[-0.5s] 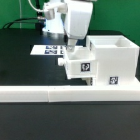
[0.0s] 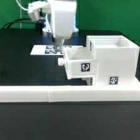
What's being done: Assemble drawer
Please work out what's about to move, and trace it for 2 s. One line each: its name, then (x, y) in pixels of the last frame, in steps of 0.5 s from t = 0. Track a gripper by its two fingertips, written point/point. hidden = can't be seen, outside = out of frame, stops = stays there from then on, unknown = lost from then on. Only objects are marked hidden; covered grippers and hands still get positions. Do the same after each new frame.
white drawer with knob: (80, 63) (80, 63) (83, 62) (91, 62) (100, 62)
robot gripper: (58, 51)/(58, 49) (54, 60)/(54, 58) (58, 65)/(58, 62) (63, 65)/(63, 63) (69, 66)/(68, 64)

